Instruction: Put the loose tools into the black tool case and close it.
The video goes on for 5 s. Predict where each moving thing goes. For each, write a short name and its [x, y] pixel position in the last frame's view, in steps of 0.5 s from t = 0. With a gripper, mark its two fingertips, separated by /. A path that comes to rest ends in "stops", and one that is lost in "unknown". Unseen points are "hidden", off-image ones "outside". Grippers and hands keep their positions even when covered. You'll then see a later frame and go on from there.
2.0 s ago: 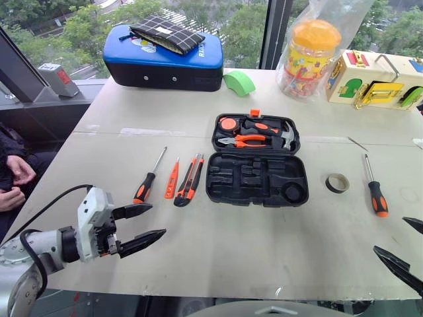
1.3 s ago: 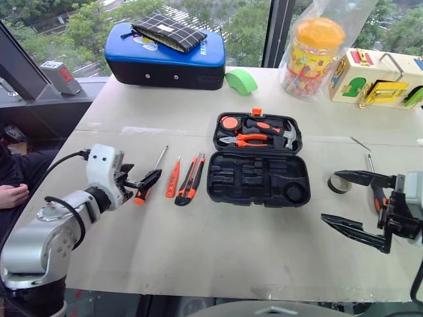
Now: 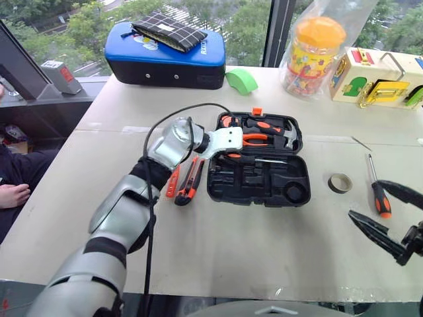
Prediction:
black tool case: [258, 159] [257, 157] [256, 155] [253, 155] [254, 155] [254, 155] [250, 153] [249, 153] [249, 153] [247, 153] [243, 154]
black and orange screwdriver: [255, 159] [253, 156] [250, 154] [247, 154] [246, 153] [246, 153] [241, 153] [240, 153] [240, 153] [238, 153] [234, 154]
black and orange screwdriver: [378, 188] [378, 188] [378, 188] [374, 186] [375, 186] [379, 186] [332, 160] [260, 153] [254, 161] [253, 162] [250, 163]
orange voltage tester pen: [174, 178] [175, 178] [175, 178] hidden [175, 176] [175, 177] [171, 179] [169, 179] [169, 180] [167, 180] [164, 182]
roll of black tape: [340, 184] [340, 184] [340, 184] [337, 182] [338, 181] [338, 182] [335, 179] [335, 180] [333, 179] [333, 178] [327, 179]
left gripper: [242, 156]/[241, 160] [242, 153]/[243, 157] [243, 150]/[244, 154] [243, 151]/[244, 155] [247, 157]/[253, 175] [251, 169]/[255, 198] [213, 163]/[224, 190] [177, 167]/[190, 191] [175, 171]/[189, 196] [177, 173]/[191, 197] [172, 174]/[187, 196]
right gripper: [377, 181]/[349, 211] [371, 175]/[344, 206] [365, 169]/[339, 201] [358, 170]/[332, 200] [378, 191]/[360, 196] [385, 184]/[372, 187] [334, 157]/[327, 161] [262, 151]/[260, 156] [262, 159]/[260, 164] [263, 155]/[262, 160] [256, 160]/[256, 164]

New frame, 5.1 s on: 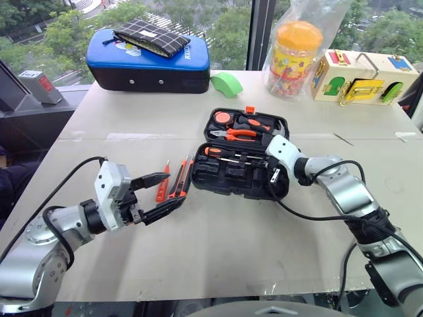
black tool case: [243, 154] [243, 154] [246, 153] [249, 153] [249, 153] [250, 153] [254, 153] stops
black and orange screwdriver: [233, 155] [236, 154] [238, 153] [241, 153] [241, 153] [242, 153] [245, 153] stops
black and orange screwdriver: [250, 164] [252, 163] [254, 163] [257, 163] [257, 163] [258, 163] [262, 163] stops
orange voltage tester pen: [163, 182] [165, 181] [167, 180] [170, 177] [166, 168] [188, 151] [215, 158] [233, 162] stops
orange and black utility knife: [182, 182] [183, 181] [184, 181] [187, 180] [187, 180] [188, 180] [190, 179] stops
roll of black tape: [326, 180] hidden hidden hidden hidden hidden hidden [339, 182] stops
left gripper: [171, 174]/[186, 196] [159, 176]/[178, 191] [146, 182]/[171, 185] [155, 180]/[173, 184] [161, 176]/[166, 178] [179, 159]/[184, 162] [203, 160]/[206, 164] [218, 159]/[222, 166] [223, 151]/[229, 164] [233, 149]/[233, 152] [227, 153]/[227, 157]
right gripper: [254, 161]/[254, 165] [261, 164]/[258, 179] [273, 168]/[267, 205] [278, 167]/[269, 204] [278, 166]/[269, 203] [280, 166]/[269, 202] [292, 167]/[276, 203] [301, 169]/[282, 204] [303, 171]/[284, 204] stops

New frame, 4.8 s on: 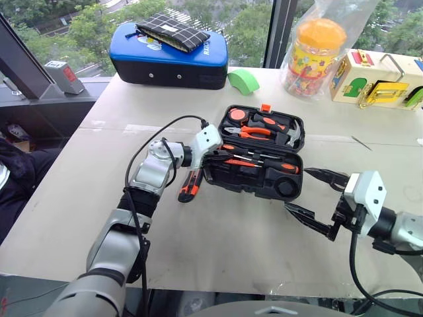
orange and black utility knife: [194, 177] [192, 178] [193, 177] [192, 178] [192, 177] [192, 177] [193, 177] [194, 176] [200, 143] [232, 169] [242, 176]
left gripper: [233, 155]/[233, 158] [217, 152]/[217, 156] [231, 164]/[231, 167] [235, 154]/[235, 158] [223, 156]/[228, 161] [201, 162]/[215, 169] [180, 167]/[202, 177] [186, 181]/[200, 186] [193, 146]/[201, 156] [218, 163]/[217, 175] [226, 167]/[221, 180]
right gripper: [303, 170]/[284, 203] [304, 174]/[285, 207] [303, 172]/[284, 205] [302, 173]/[283, 206] [300, 172]/[282, 205] [297, 170]/[280, 204] [294, 168]/[278, 203] [293, 170]/[279, 205] [295, 173]/[282, 207] [314, 181]/[296, 215] [332, 187]/[314, 221]

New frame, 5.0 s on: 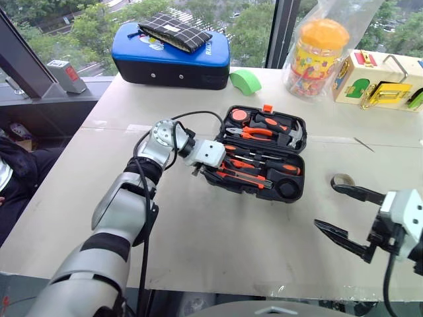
roll of black tape: [342, 184] [340, 182] [341, 183] [342, 183] [341, 181] [340, 180] [342, 178] [290, 183] [287, 188] stops
left gripper: [226, 167]/[221, 180] [233, 153]/[231, 180] [235, 165]/[234, 178] [238, 173]/[237, 180] [243, 175]/[244, 193] [248, 177]/[251, 207] [248, 176]/[253, 209] [222, 190]/[228, 223] [208, 194]/[215, 227] [207, 183]/[216, 213] [202, 158]/[218, 176]
right gripper: [332, 187]/[314, 221] [342, 184]/[323, 219] [336, 184]/[318, 218] [333, 183]/[316, 214] [337, 178]/[323, 195] [342, 174]/[329, 177] [340, 171]/[332, 177] [285, 174]/[280, 188] [283, 180]/[278, 191] [280, 178]/[275, 197] [287, 158]/[284, 170]

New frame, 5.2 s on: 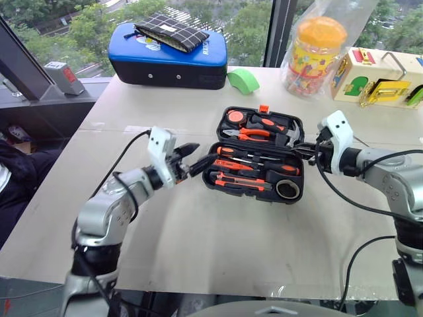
black tool case: [254, 155] [254, 155] [252, 158] [246, 174] [250, 188] [247, 181] [244, 163] [240, 158] [235, 176] [238, 173] [237, 160]
black and orange screwdriver: [247, 155] [247, 155] [244, 158] [236, 177] [238, 191] [235, 185] [233, 171] [233, 162] hidden hidden hidden
black and orange screwdriver: [264, 165] [264, 165] [263, 169] [257, 186] [260, 199] [256, 193] [253, 180] [252, 172] hidden hidden hidden
orange voltage tester pen: [233, 165] [233, 165] [231, 170] [224, 192] [228, 210] [224, 202] [221, 185] [219, 176] hidden hidden hidden
orange and black utility knife: [240, 182] [240, 182] [238, 186] [233, 210] [240, 229] [235, 221] [229, 203] [226, 192] hidden hidden hidden
roll of black tape: [287, 190] [287, 190] [286, 193] [285, 212] [294, 223] [288, 218] [280, 204] [276, 196] hidden hidden hidden
left gripper: [200, 145]/[219, 155] [199, 120]/[218, 122] [210, 125]/[220, 128] [202, 144]/[204, 148] [201, 159]/[203, 163] [205, 149]/[208, 153] [200, 130]/[203, 134] [190, 129]/[195, 135] [167, 168]/[178, 184] [189, 177]/[192, 195] [207, 169]/[207, 174]
right gripper: [293, 146]/[291, 151] [297, 135]/[295, 139] [299, 134]/[297, 139] [290, 144]/[288, 149] [288, 151]/[286, 156] [288, 147]/[286, 152] [291, 136]/[289, 141] [296, 143]/[293, 149] [304, 195]/[299, 205] [277, 212]/[277, 218] [269, 185]/[268, 189]

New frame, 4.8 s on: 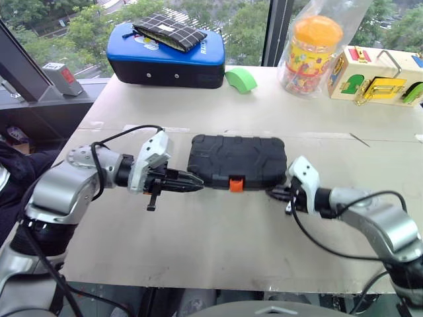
black tool case: [237, 163] [237, 156] [240, 153] [242, 148] [243, 147] [243, 147] [241, 147] [241, 147] [241, 147] [243, 148] [245, 149]
left gripper: [204, 182]/[204, 188] [211, 151]/[211, 155] [210, 139]/[210, 143] [221, 150]/[221, 154] [223, 157]/[223, 161] [222, 157]/[222, 161] [221, 157]/[221, 161] [220, 157]/[220, 161] [221, 157]/[221, 161] [223, 158]/[223, 162] [226, 159]/[226, 163]
right gripper: [267, 189]/[266, 193] [273, 180]/[272, 184] [272, 176]/[270, 180] [269, 171]/[268, 175] [255, 176]/[254, 179] [249, 174]/[249, 178] [250, 174]/[249, 178] [248, 173]/[248, 176] [247, 169]/[246, 173] [247, 164]/[246, 167] [247, 158]/[246, 162]

